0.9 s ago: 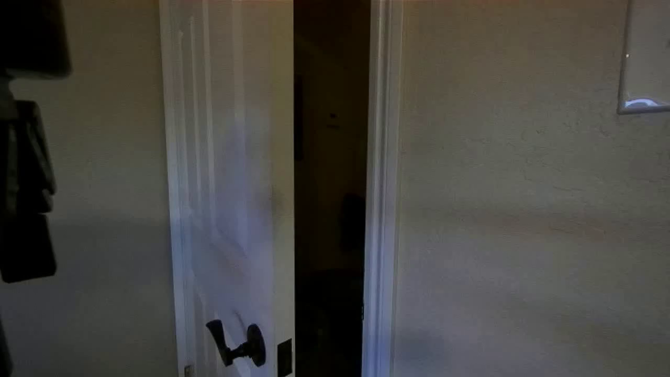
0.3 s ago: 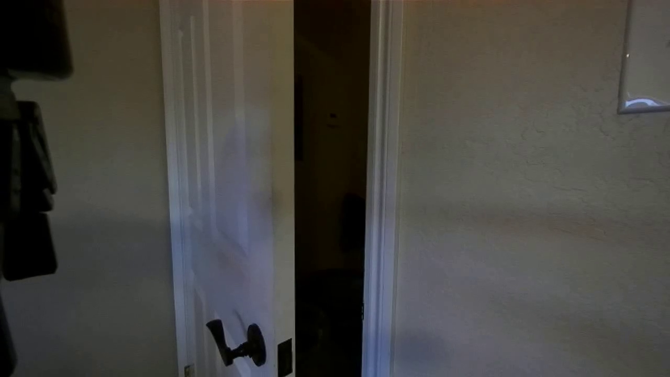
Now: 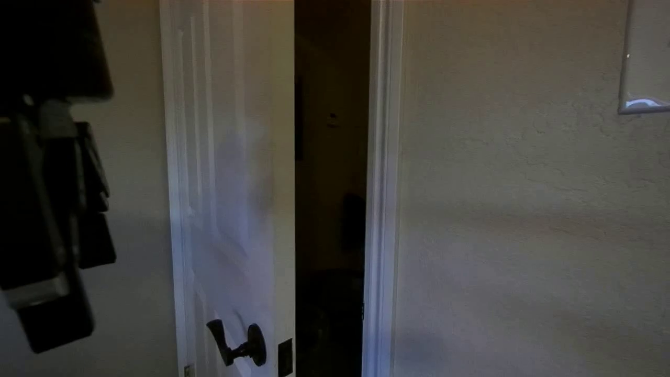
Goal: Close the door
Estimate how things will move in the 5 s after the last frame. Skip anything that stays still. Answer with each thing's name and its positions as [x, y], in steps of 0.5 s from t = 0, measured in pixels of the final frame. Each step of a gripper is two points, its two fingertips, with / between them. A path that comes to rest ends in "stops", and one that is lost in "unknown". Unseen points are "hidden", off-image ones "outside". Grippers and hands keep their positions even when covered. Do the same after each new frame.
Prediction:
white panel door: [237, 188] [237, 188] [237, 188] [237, 188] [237, 188] [241, 188] [250, 188] [261, 188] [269, 188] stops
gripper: [67, 338]/[97, 267] [134, 320]/[149, 270] [175, 285]/[173, 267] [211, 246]/[211, 245] [234, 223]/[233, 222] [256, 216]/[255, 215] [283, 214]/[282, 213] [316, 215]/[315, 214] [333, 213]/[332, 212] [340, 211]/[338, 210] [343, 210]/[342, 209]

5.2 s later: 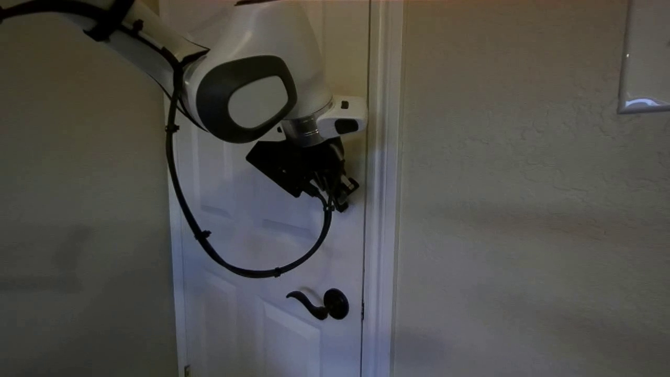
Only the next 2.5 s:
gripper: [344, 210]/[343, 209] [342, 212]/[341, 212] [319, 228]/[317, 227] [261, 271]/[256, 267] [195, 322]/[177, 297] [176, 333]/[153, 292]

